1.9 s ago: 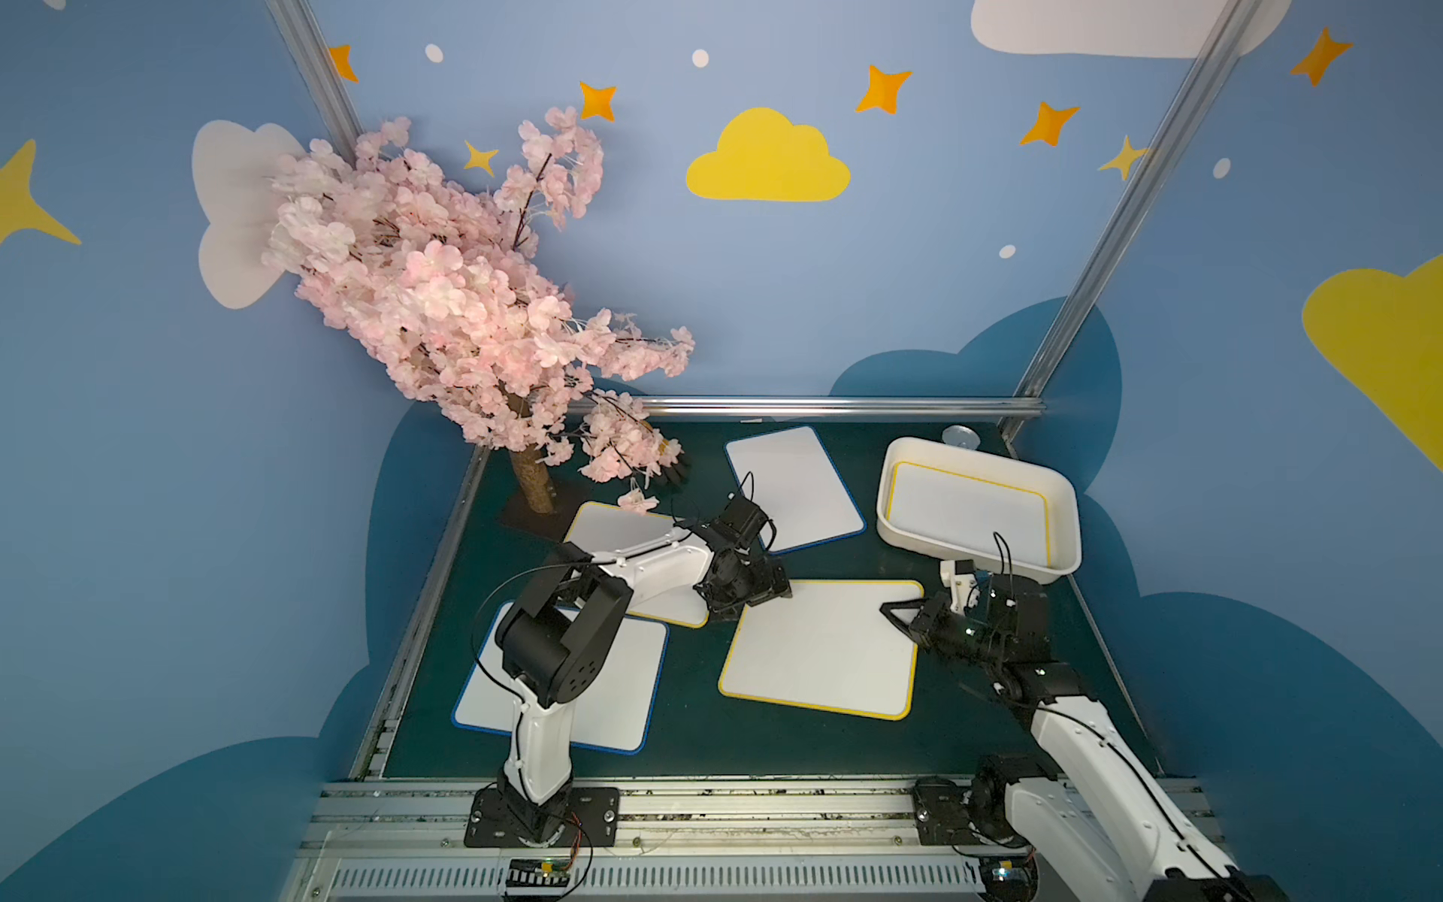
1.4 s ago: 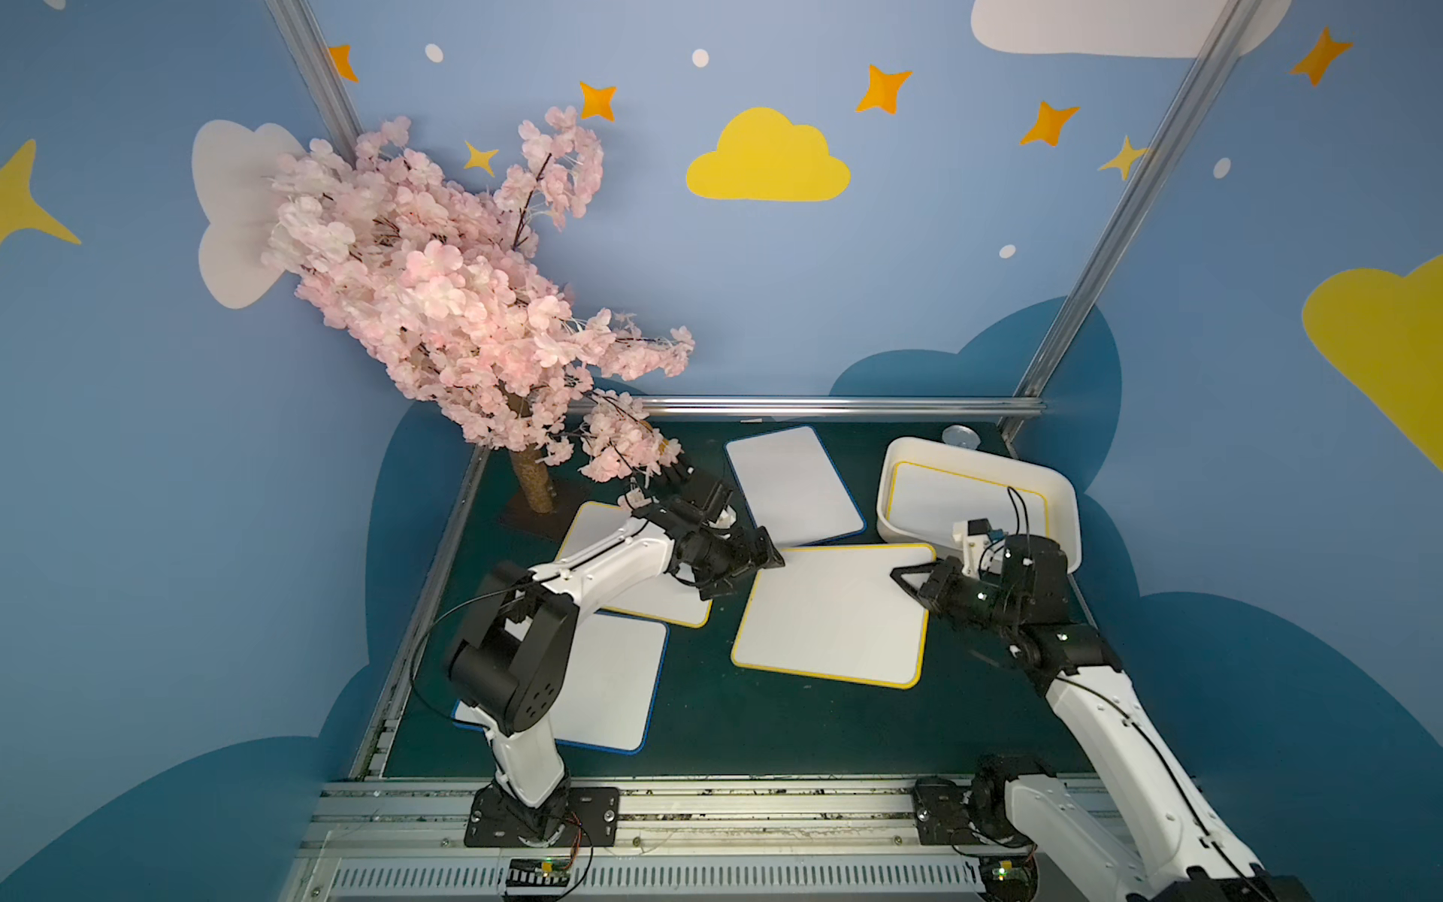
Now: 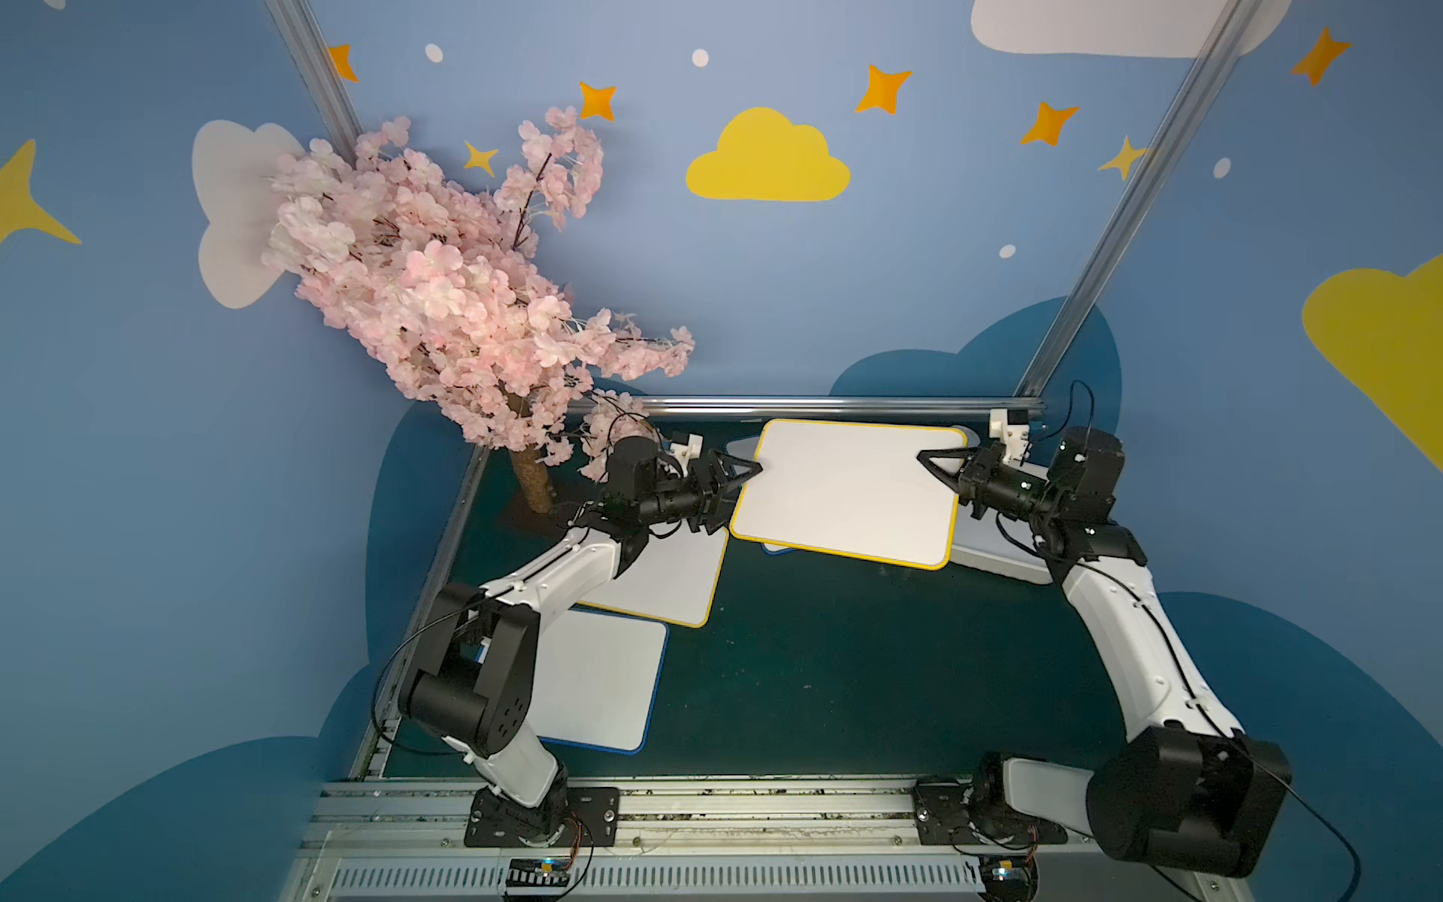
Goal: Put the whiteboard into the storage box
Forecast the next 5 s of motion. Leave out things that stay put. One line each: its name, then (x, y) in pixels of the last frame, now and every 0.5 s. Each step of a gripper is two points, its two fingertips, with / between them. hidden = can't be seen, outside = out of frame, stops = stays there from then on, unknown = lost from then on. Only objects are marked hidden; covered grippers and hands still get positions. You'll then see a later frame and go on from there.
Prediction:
yellow-framed whiteboard: (848, 492) (852, 462) (855, 453) (858, 456) (862, 456) (863, 458) (861, 458) (863, 458) (843, 451) (846, 445) (860, 443)
robot's left gripper: (747, 500)/(760, 469) (770, 467)/(777, 450) (773, 457)/(780, 440) (771, 464)/(780, 441) (764, 461)/(771, 438) (774, 457)/(777, 443) (780, 445)/(780, 444) (781, 440)/(781, 439) (765, 448)/(765, 447) (773, 440)/(773, 439) (788, 452)/(788, 451)
robot's right gripper: (923, 455)/(923, 455) (924, 429)/(923, 430) (930, 416)/(929, 424) (931, 422)/(931, 423) (938, 423)/(938, 423) (935, 422)/(935, 423) (932, 426)/(931, 429) (938, 428)/(942, 449) (967, 464)/(986, 488) (905, 502)/(911, 531) (890, 480)/(887, 497)

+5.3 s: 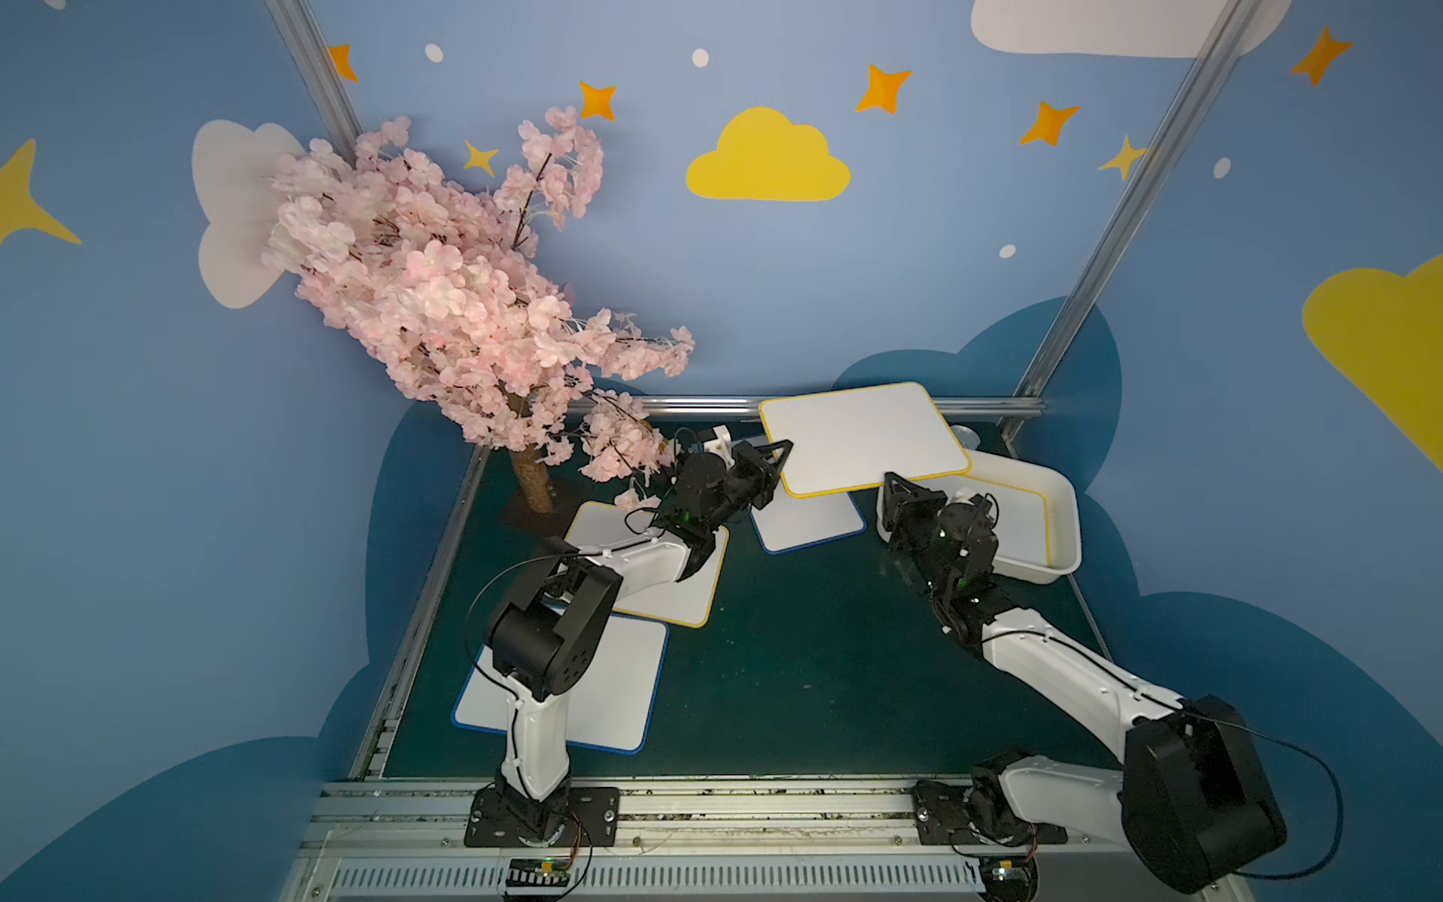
yellow-framed whiteboard: (861, 437) (866, 444) (877, 450) (894, 454) (935, 456) (979, 490) (988, 510) (977, 509) stops
robot's left gripper: (789, 445)/(789, 444) (792, 454)/(794, 439) (792, 472)/(799, 441) (778, 474)/(803, 446) (743, 477)/(791, 477) (750, 500)/(801, 516) stops
robot's right gripper: (894, 473)/(892, 478) (900, 470)/(899, 471) (901, 477)/(901, 478) (917, 478)/(917, 479) (963, 476)/(963, 476) (992, 510)/(992, 511) (1005, 525)/(1004, 526) (991, 523)/(991, 524) (988, 518)/(988, 519) (986, 511)/(976, 535) (982, 501)/(967, 541)

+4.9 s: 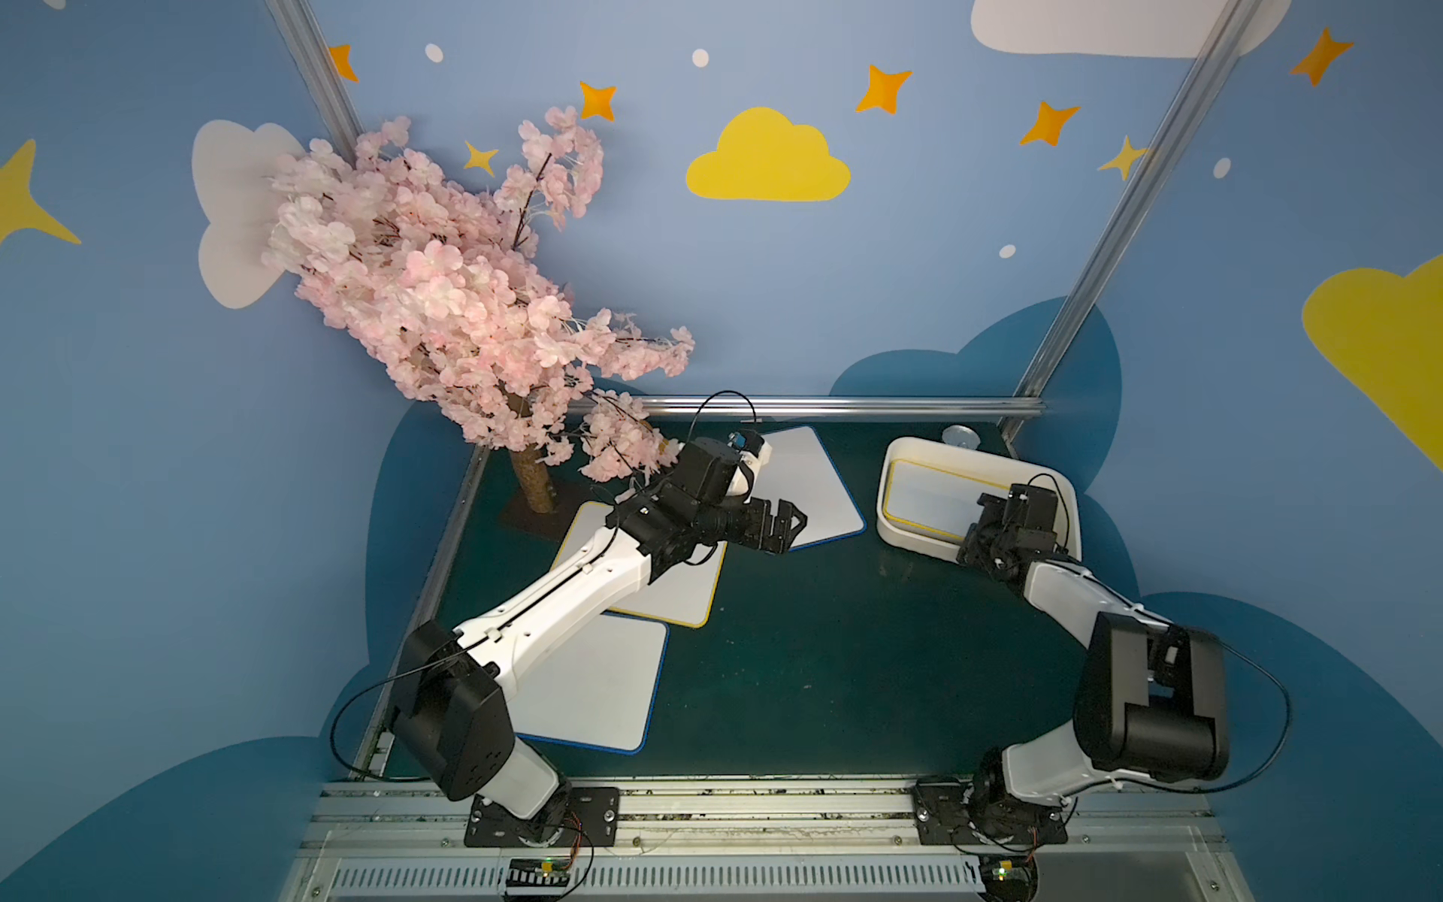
robot's left gripper: (751, 506)/(801, 519) (744, 505)/(794, 516) (718, 504)/(768, 504) (694, 497)/(744, 491) stops
robot's right gripper: (983, 502)/(968, 540) (978, 493)/(972, 540) (839, 455)/(874, 480) (753, 520)/(794, 524) (756, 539)/(796, 539) (756, 544)/(795, 543) (757, 577)/(798, 571) (765, 583)/(808, 576) (772, 518)/(812, 518) (776, 538)/(816, 537) (769, 547)/(809, 544)

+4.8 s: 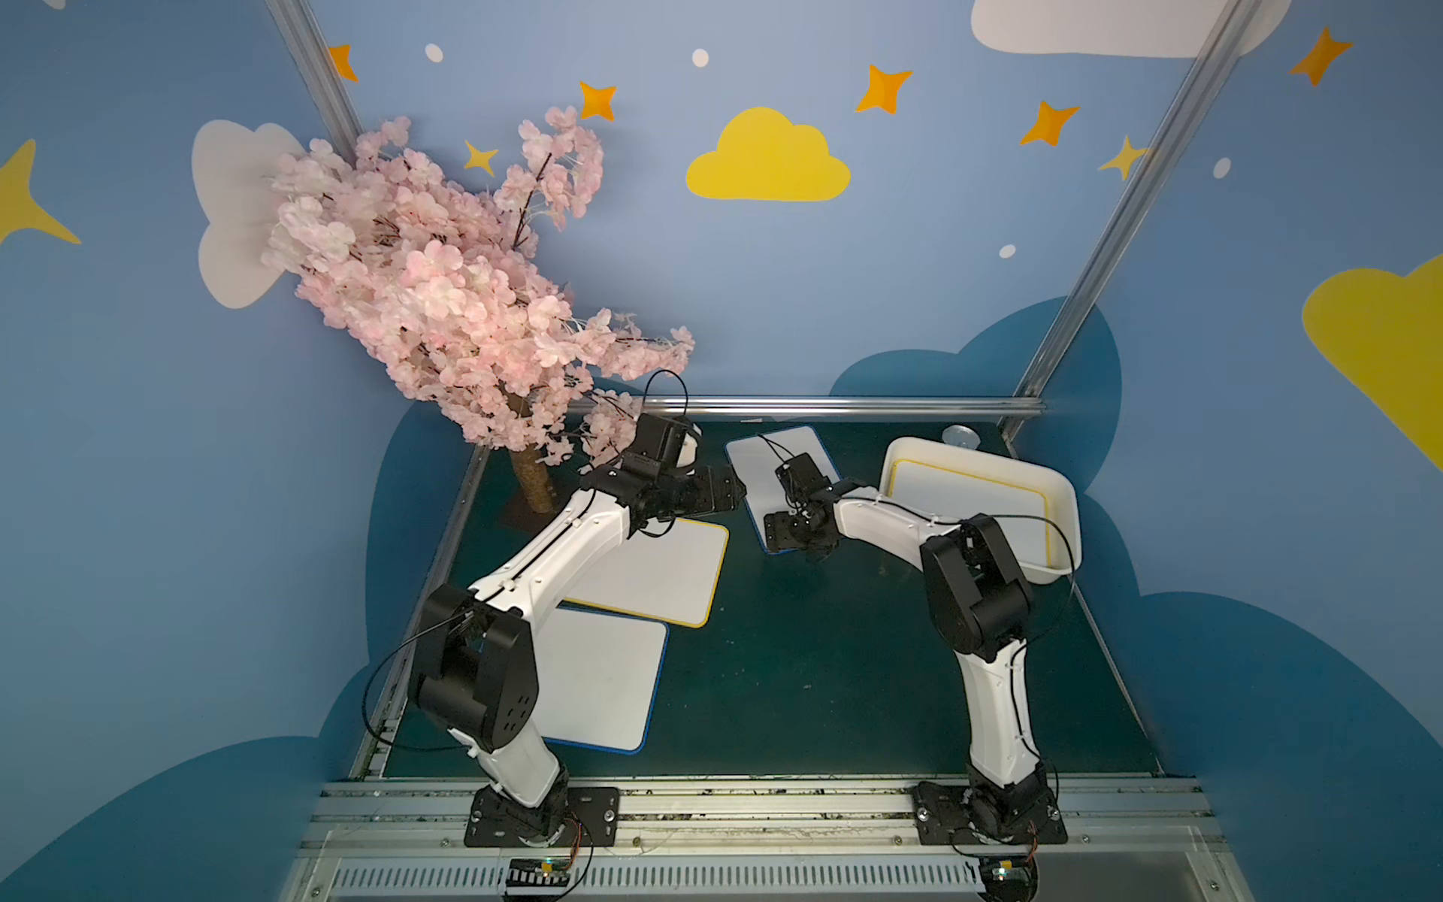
robot's left gripper: (693, 498)/(741, 490) (693, 498)/(741, 490) (702, 509)/(750, 503) (720, 534)/(769, 528) (739, 510)/(782, 495) (742, 494)/(783, 477) (741, 494)/(781, 475) (723, 501)/(763, 481) (733, 511)/(773, 491) stops
robot's right gripper: (771, 543)/(811, 540) (768, 562)/(808, 558) (772, 565)/(813, 565) (785, 486)/(826, 489) (814, 465)/(852, 469) (810, 464)/(848, 469) (804, 464)/(838, 473) (796, 480)/(825, 497) (792, 483)/(824, 497) (799, 480)/(836, 482) (799, 490)/(836, 493)

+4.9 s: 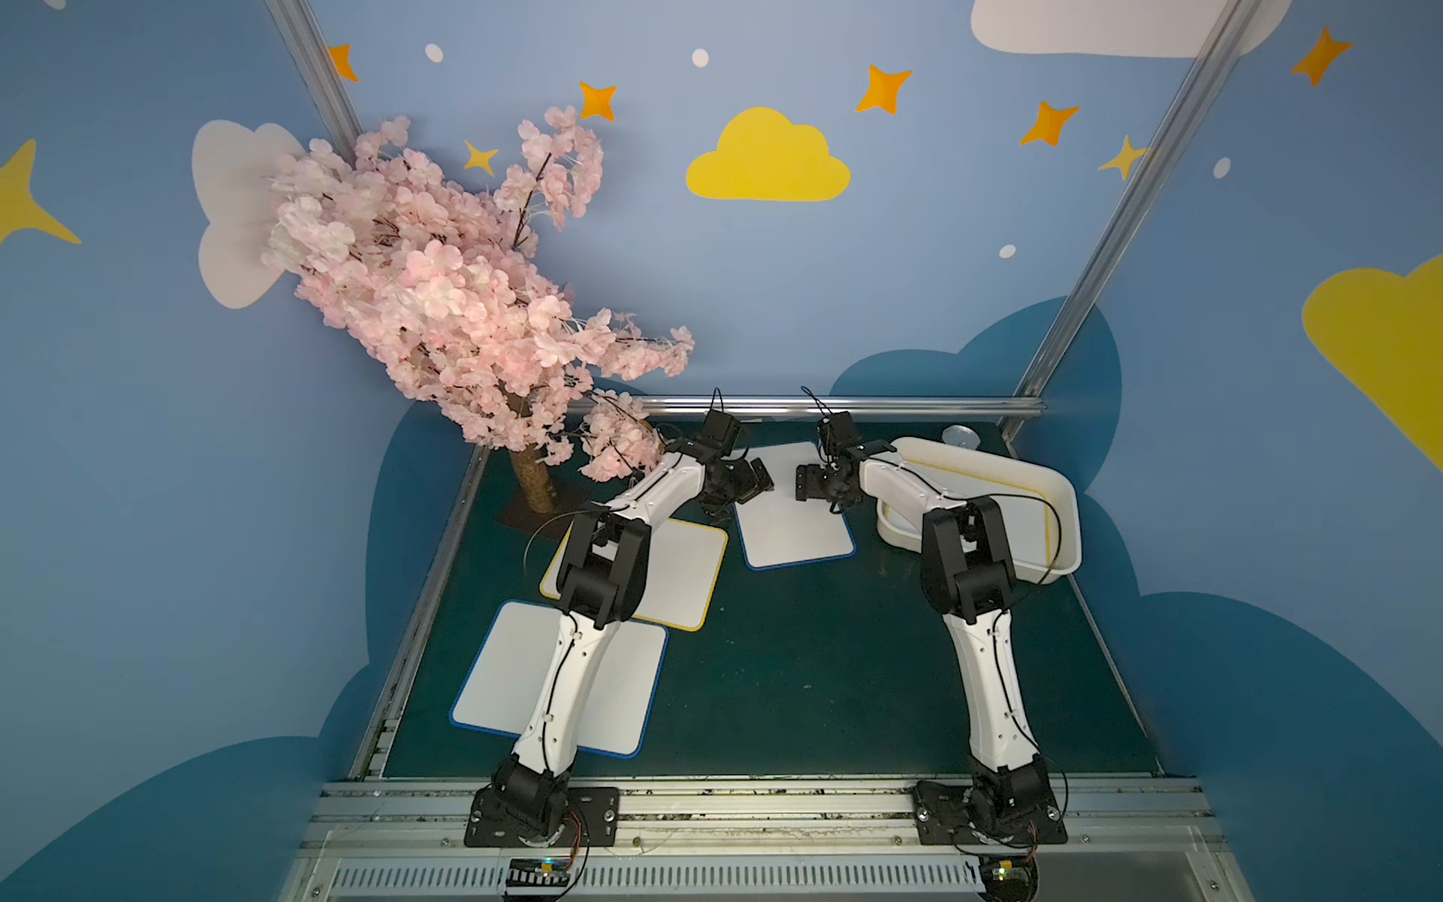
blue-framed whiteboard: (789, 503) (789, 505) (787, 509) (787, 513) (789, 511) (774, 526) (762, 539) stops
robot's left gripper: (731, 512)/(769, 488) (734, 511)/(773, 488) (734, 513)/(774, 489) (734, 515)/(773, 491) (737, 501)/(777, 477) (730, 525)/(770, 499) (752, 537)/(790, 510) (732, 531)/(775, 513) (688, 526)/(734, 512) (701, 507)/(744, 492) (708, 506)/(749, 490)
robot's right gripper: (802, 489)/(840, 491) (801, 484)/(835, 496) (809, 485)/(838, 506) (810, 489)/(839, 511) (809, 494)/(840, 514) (804, 507)/(835, 525) (788, 536)/(823, 549) (803, 557)/(841, 566) (798, 552)/(835, 561) (791, 546)/(828, 555) (790, 542)/(827, 553)

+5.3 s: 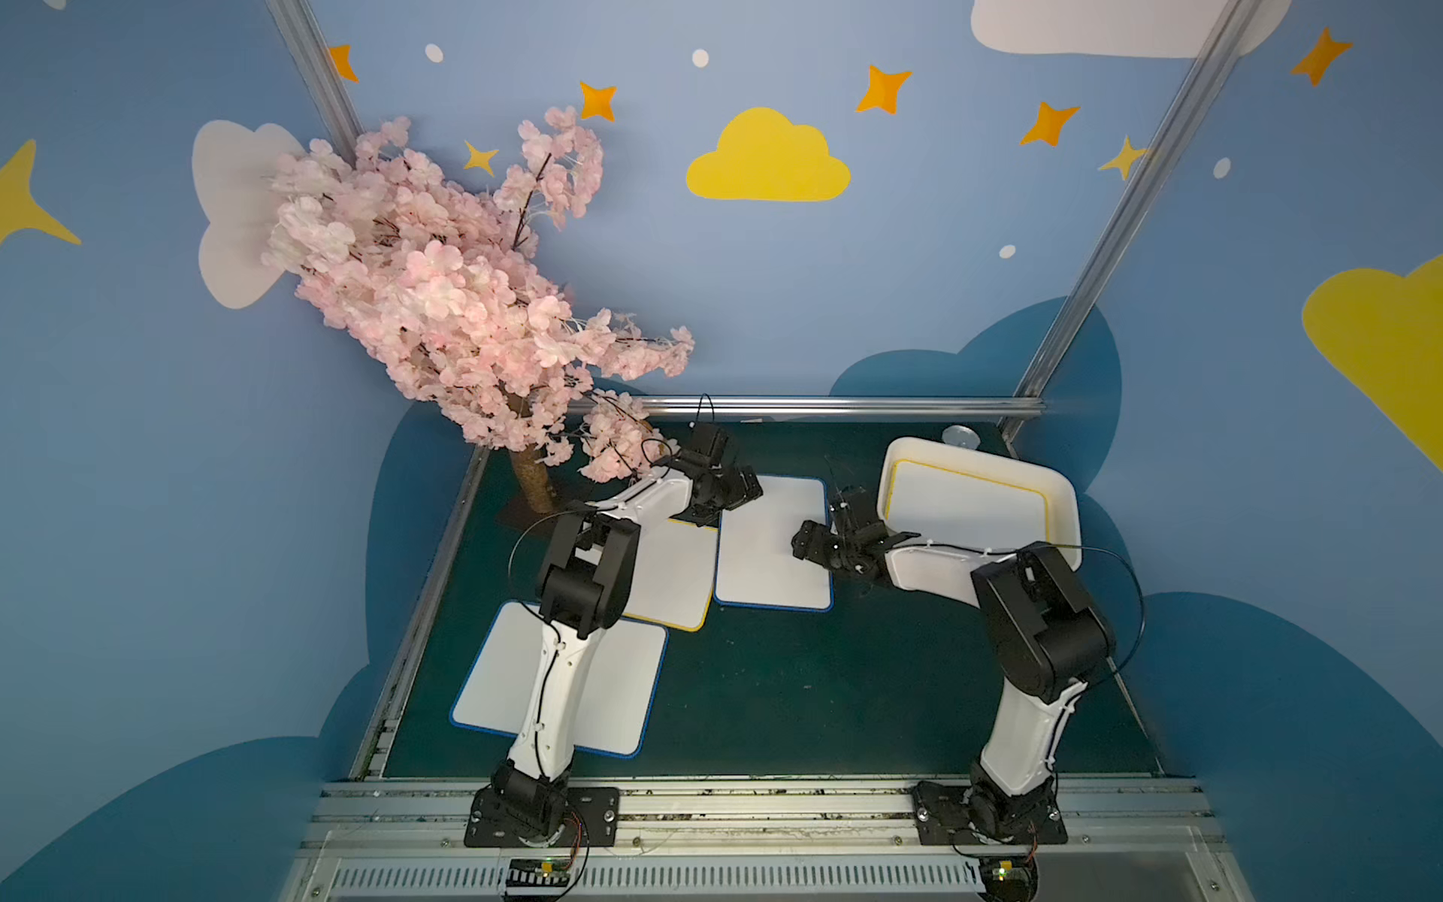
blue-framed whiteboard: (773, 541) (793, 565) (805, 589) (810, 596) (811, 592) (812, 589) (816, 586) (825, 586) (820, 538) (812, 492) (805, 467)
robot's left gripper: (721, 510)/(760, 491) (741, 534)/(781, 514) (751, 570)/(794, 551) (754, 582)/(794, 558) (764, 588)/(794, 558) (775, 575)/(796, 555) (782, 570)/(791, 562) (799, 573)/(801, 571) (803, 552)/(803, 552) (780, 486)/(781, 485) (788, 463)/(789, 462)
robot's right gripper: (794, 541)/(830, 555) (814, 566)/(851, 578) (829, 602)/(869, 611) (829, 602)/(868, 614) (830, 600)/(869, 614) (832, 599)/(869, 614) (830, 592)/(866, 607) (846, 606)/(886, 619) (865, 578)/(906, 592) (903, 521)/(936, 549) (910, 510)/(920, 549)

